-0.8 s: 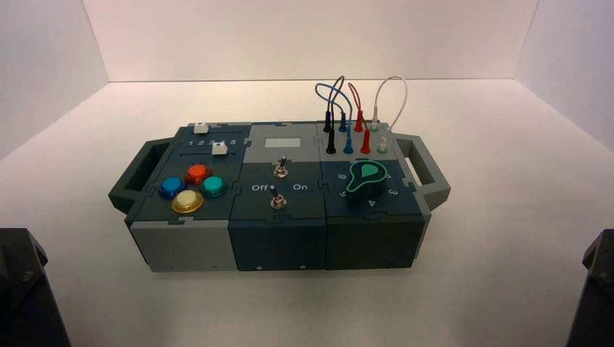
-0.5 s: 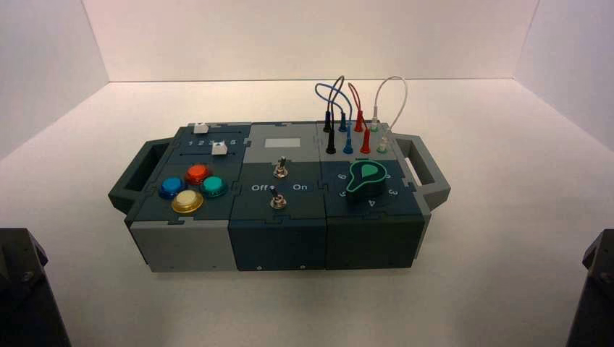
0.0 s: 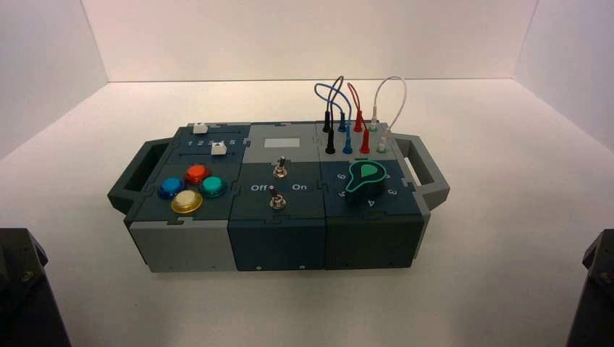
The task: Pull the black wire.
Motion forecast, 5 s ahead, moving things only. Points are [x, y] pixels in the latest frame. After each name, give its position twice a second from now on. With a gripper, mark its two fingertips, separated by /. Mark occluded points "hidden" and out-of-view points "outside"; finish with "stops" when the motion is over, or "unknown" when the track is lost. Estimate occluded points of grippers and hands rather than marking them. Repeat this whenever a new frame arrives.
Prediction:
black wire with plugs: [333, 115] [333, 115] [333, 115] [333, 115] [333, 115] [333, 115] [333, 115] [333, 115] [333, 115] [332, 107] [332, 100]
robot's left gripper: outside outside outside outside outside outside [197, 7]/[197, 7] [213, 49]/[213, 49] [225, 68]/[225, 68] stops
robot's right gripper: outside [396, 56]/[397, 57] [331, 99]/[371, 98] [319, 110]/[360, 108] [320, 129]/[360, 126] [315, 147]/[353, 141] [313, 147]/[351, 141] [311, 143]/[348, 136] [326, 142]/[336, 140] [330, 109]/[340, 108] [336, 89]/[345, 88]

